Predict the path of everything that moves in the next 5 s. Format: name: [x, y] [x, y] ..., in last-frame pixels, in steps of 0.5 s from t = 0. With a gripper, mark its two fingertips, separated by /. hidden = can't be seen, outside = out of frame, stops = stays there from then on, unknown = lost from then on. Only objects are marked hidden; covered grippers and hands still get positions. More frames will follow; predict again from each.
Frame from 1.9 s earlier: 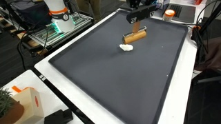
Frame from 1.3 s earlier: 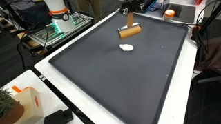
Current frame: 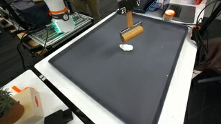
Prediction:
wooden hand roller: [131, 29] [130, 30] [128, 31] [126, 29] [124, 26] [124, 26] [124, 27] [124, 28] [124, 29] [125, 31] [125, 31]
gripper: [124, 8]/[132, 5] [121, 9]/[129, 5] [120, 10]/[128, 7] [119, 9]/[126, 7] [115, 8]/[123, 6] [115, 8]/[123, 6] [115, 8]/[123, 6] [116, 9]/[123, 8] [116, 12]/[124, 10] [117, 14]/[124, 13] [117, 15]/[124, 14]

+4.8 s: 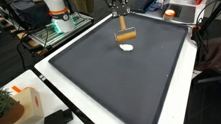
wooden hand roller: [125, 32] [126, 31] [128, 24] [120, 5] [118, 6] [119, 11] [119, 20] [118, 31] [123, 35] [125, 40] [124, 43]
gripper: [117, 15]/[124, 13] [118, 14]/[125, 12] [123, 8]/[129, 6] outside outside outside outside [121, 9]/[122, 5] [128, 17]/[126, 13] [131, 27]/[129, 23] [130, 28]/[128, 24]

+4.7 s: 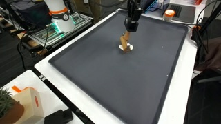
wooden hand roller: [125, 42] [123, 43] [121, 44] [120, 44] [122, 38] [125, 25] [126, 29] [130, 33] [128, 35] [128, 39] [126, 42]
gripper: [131, 27]/[129, 23] [129, 29]/[127, 24] [127, 30]/[125, 26] [127, 31]/[125, 26] [128, 25]/[126, 21] [129, 4]/[128, 2] [130, 9]/[129, 6] [132, 16]/[131, 12] [130, 16]/[129, 12] [131, 21]/[130, 18] [126, 24]/[126, 21]

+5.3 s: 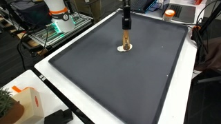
wooden hand roller: [126, 41] [128, 42] [133, 43] [136, 45] [133, 32] [130, 37] [126, 44] [121, 43] [122, 34] [123, 27] [127, 33]
gripper: [126, 25]/[126, 21] [128, 26]/[128, 22] [133, 28]/[133, 24] [138, 30]/[137, 26] [132, 10]/[132, 7] [130, 16]/[130, 13] [129, 29]/[129, 25] [121, 31]/[122, 27] [117, 30]/[119, 26] [120, 0]/outside outside

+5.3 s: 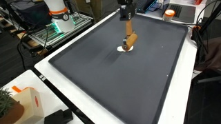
wooden hand roller: [130, 38] [136, 34] [133, 36] [130, 38] [130, 41] [131, 43] [133, 46] [135, 44] [133, 41] [127, 42] [126, 43]
gripper: [126, 15]/[130, 13] [132, 18]/[136, 14] [129, 22]/[134, 18] [126, 23]/[132, 20] [126, 27]/[132, 24] [128, 30]/[134, 26] [130, 32]/[137, 29] [132, 33]/[139, 30] [129, 19]/[135, 16] [124, 25]/[130, 23] [123, 28]/[129, 25]

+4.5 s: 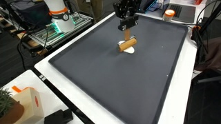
wooden hand roller: [127, 42] [126, 43] [127, 35] [128, 27] [129, 19] [126, 16] [123, 16] [120, 17] [117, 17] [117, 19] [116, 20]
gripper: [124, 25]/[131, 23] [123, 28]/[129, 25] [122, 28]/[128, 25] [118, 27]/[124, 25] outside outside outside outside outside outside outside

